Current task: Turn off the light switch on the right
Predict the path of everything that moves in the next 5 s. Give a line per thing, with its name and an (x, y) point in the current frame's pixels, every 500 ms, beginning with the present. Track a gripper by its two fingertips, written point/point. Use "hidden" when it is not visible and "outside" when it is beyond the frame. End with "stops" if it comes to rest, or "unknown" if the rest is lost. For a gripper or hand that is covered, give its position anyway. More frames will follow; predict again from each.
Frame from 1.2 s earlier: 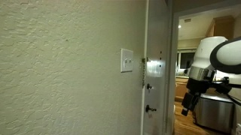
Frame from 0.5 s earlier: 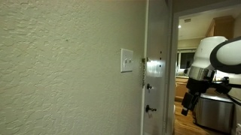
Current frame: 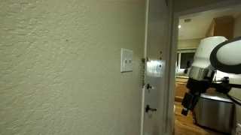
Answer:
gripper: (190, 110)/(184, 115) (190, 110)/(184, 115) (183, 103)/(177, 107) (169, 90)/(164, 94) (157, 84)/(152, 88) (155, 83)/(149, 86) (152, 79)/(146, 83) (145, 70)/(139, 72) (139, 62)/(136, 63) (136, 56)/(134, 56) (132, 58)/(131, 58)

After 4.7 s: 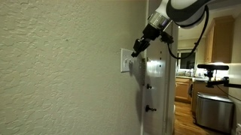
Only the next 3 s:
gripper: (135, 56)/(133, 56) (131, 58)/(131, 58) (131, 58)/(131, 59) (131, 62)/(131, 62) (132, 63)/(131, 63) (140, 65)/(138, 65) (149, 78)/(145, 80)

